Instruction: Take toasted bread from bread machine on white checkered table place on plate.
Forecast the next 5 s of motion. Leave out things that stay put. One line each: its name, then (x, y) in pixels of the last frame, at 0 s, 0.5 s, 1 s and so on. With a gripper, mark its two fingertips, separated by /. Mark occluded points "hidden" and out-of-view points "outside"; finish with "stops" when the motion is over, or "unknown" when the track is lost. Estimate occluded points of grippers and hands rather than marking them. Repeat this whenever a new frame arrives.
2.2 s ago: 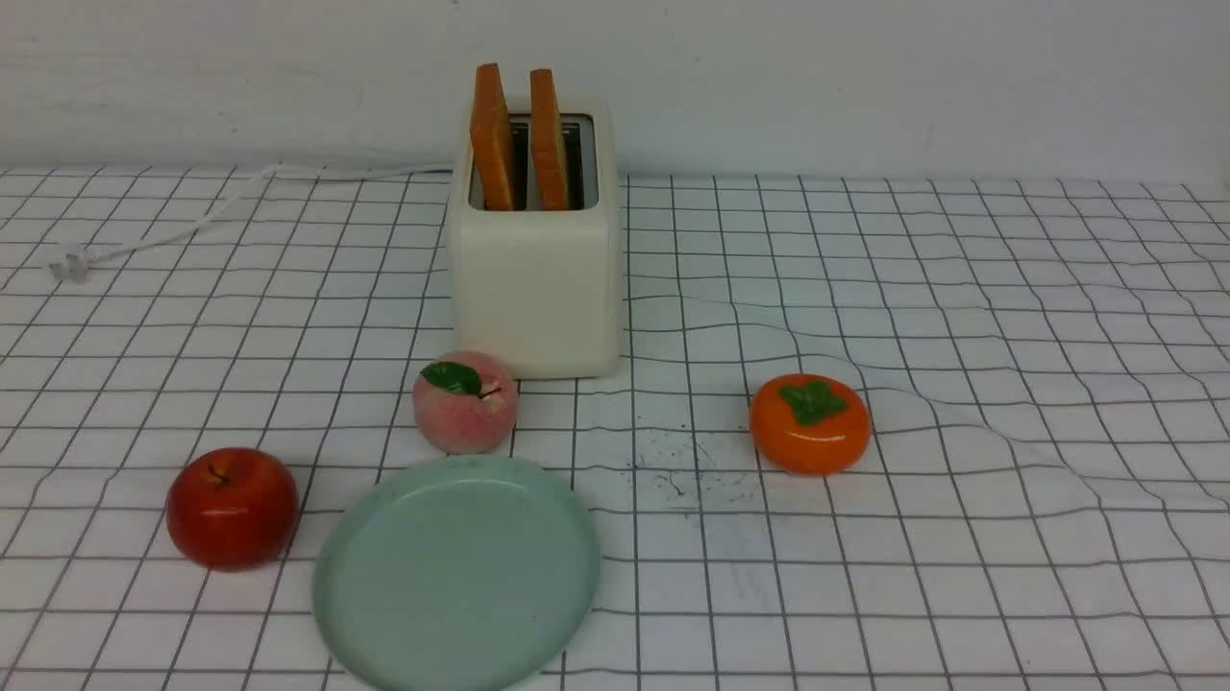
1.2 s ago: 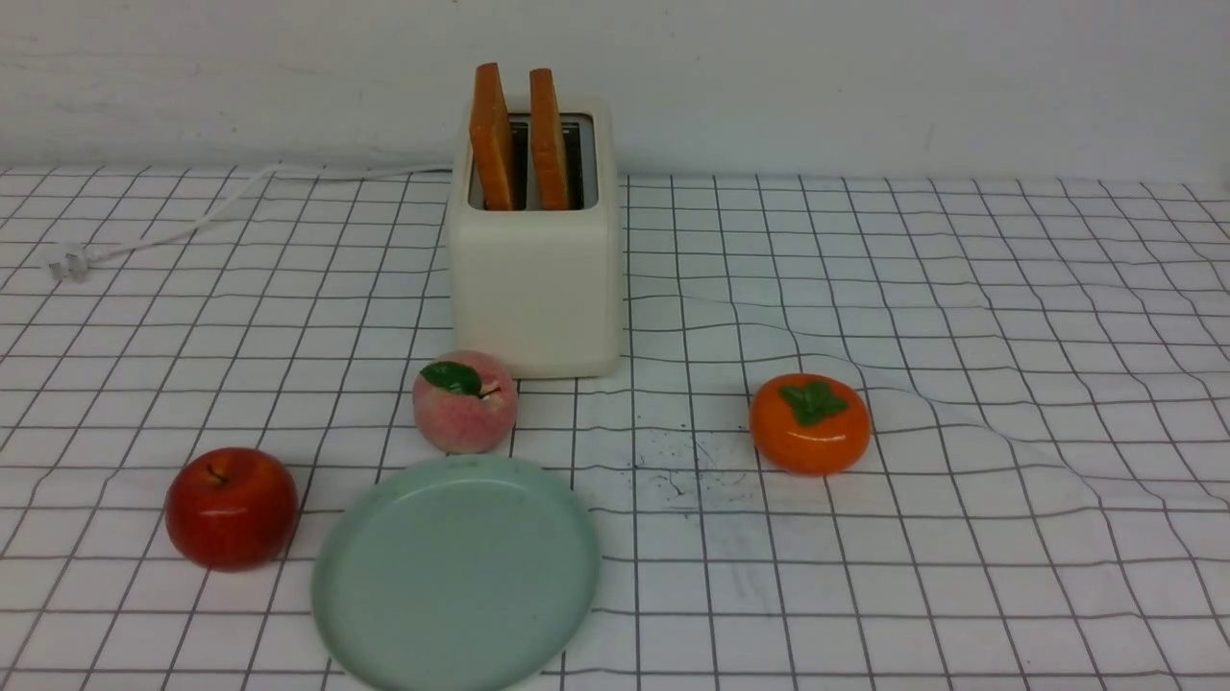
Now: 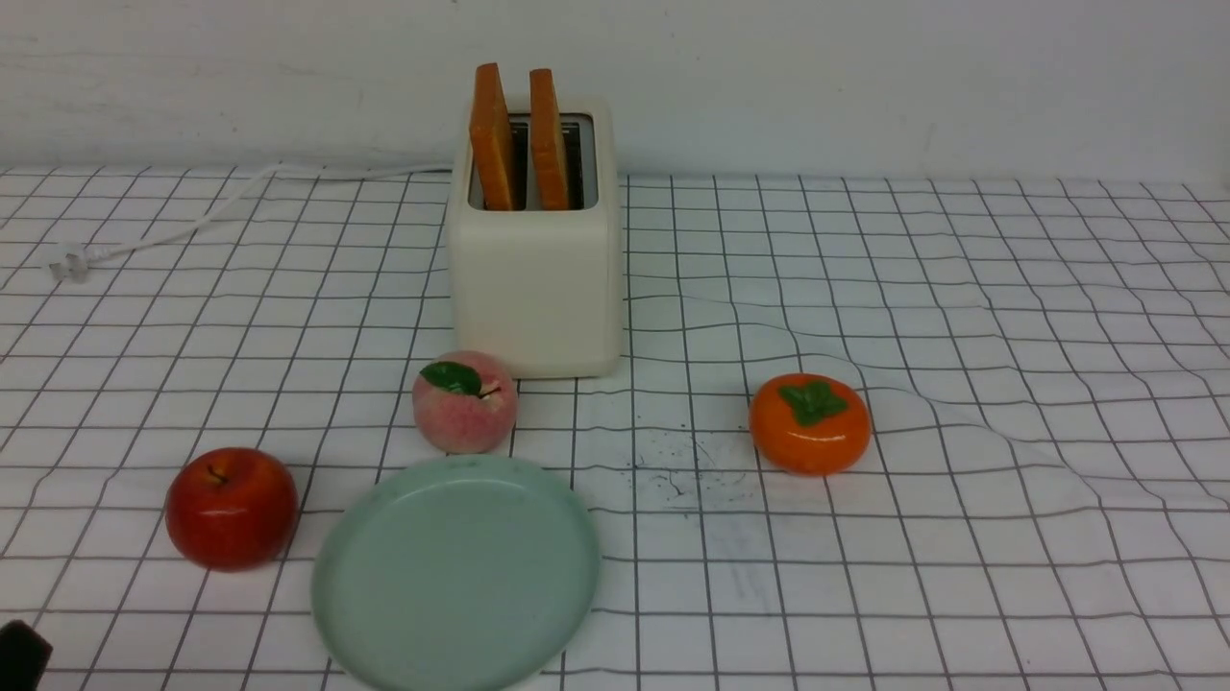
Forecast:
toasted bread slice: (494, 150) (494, 150) (494, 150) (494, 150) (495, 149) (502, 148) (509, 147) (498, 147) (414, 155) (439, 403) (487, 564)
robot's left gripper: outside/(29, 649) outside (8, 422)/(8, 422) (314, 164)/(314, 164) (453, 145)/(472, 143) (462, 130)/(511, 119) (499, 116)/(545, 113) (521, 69)/(527, 69) outside (427, 429)/(434, 429) (478, 472)/(483, 471)

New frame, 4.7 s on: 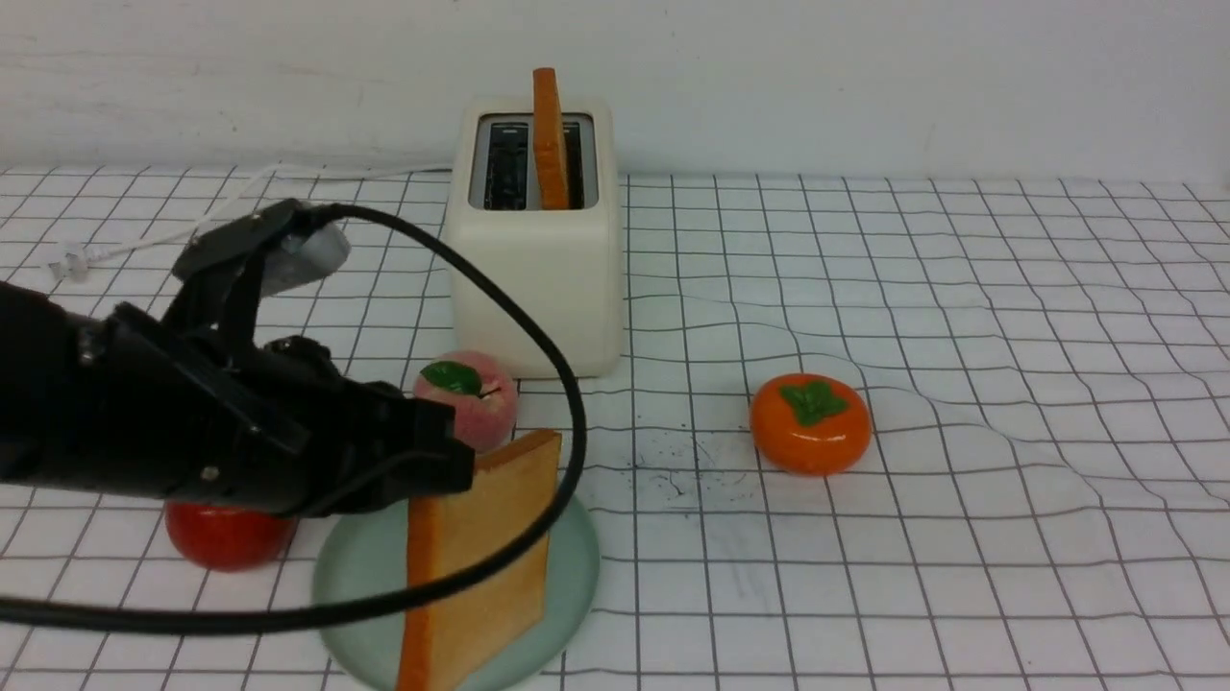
toasted bread slice: (479, 566) (492, 562) (444, 568) stops
toasted bread slice: (550, 152) (550, 152) (550, 152) (550, 152) (550, 152) (550, 152) (550, 152) (550, 152) (533, 89) (569, 179) (573, 378)
robot's left gripper: (456, 468)/(462, 468) (461, 467)/(470, 466) (406, 462)/(481, 466) (363, 293)/(424, 301) (179, 263)/(179, 263) (41, 509)/(41, 509) (44, 514)/(44, 514) (51, 524)/(51, 524) (58, 534)/(58, 534) (38, 529)/(39, 530) outside
robot's right gripper: outside outside outside outside (1039, 399)/(1044, 398) (617, 239)/(631, 233) (498, 130)/(577, 107) (528, 152)/(562, 143) (525, 123)/(542, 119) outside (554, 345)/(571, 337)

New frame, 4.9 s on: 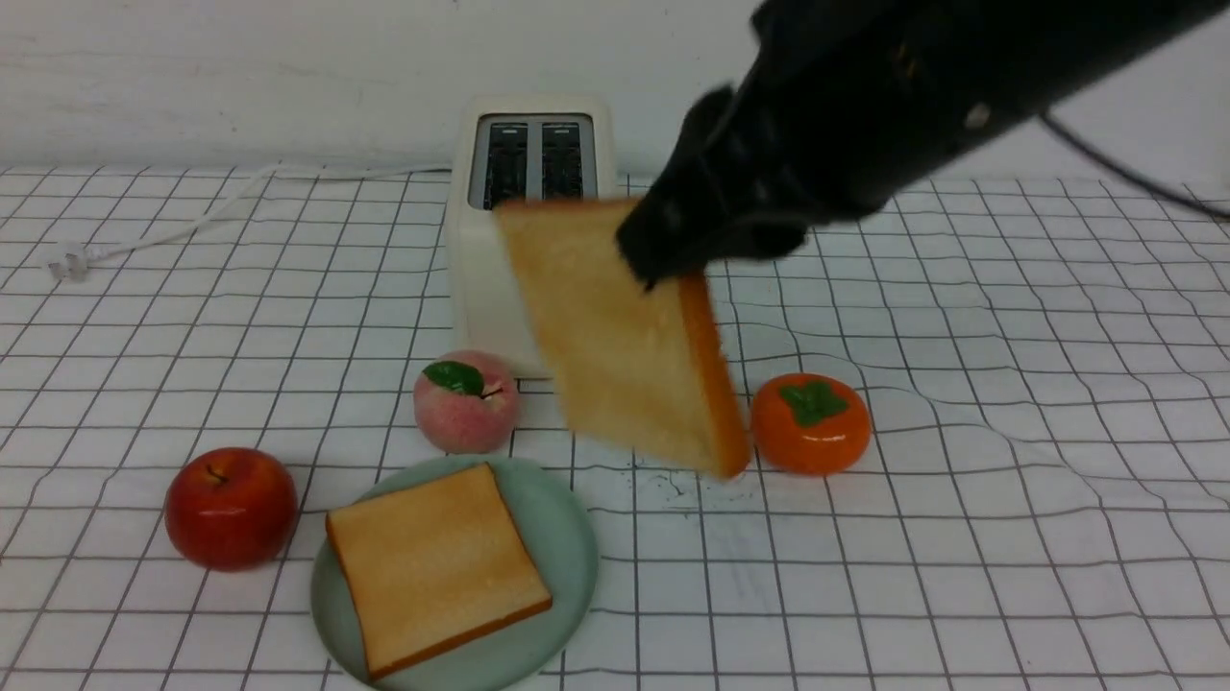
toasted bread slice: (625, 334) (369, 555) (417, 545) (434, 555) (448, 562) stops
robot's left gripper: outside outside outside outside outside (11, 653)/(11, 653) outside outside outside outside outside
robot's right gripper: (625, 256)/(643, 246) (399, 474)/(413, 474) (464, 479)/(490, 487) (629, 412)/(674, 420) (1110, 388)/(1112, 388) outside outside outside outside outside outside

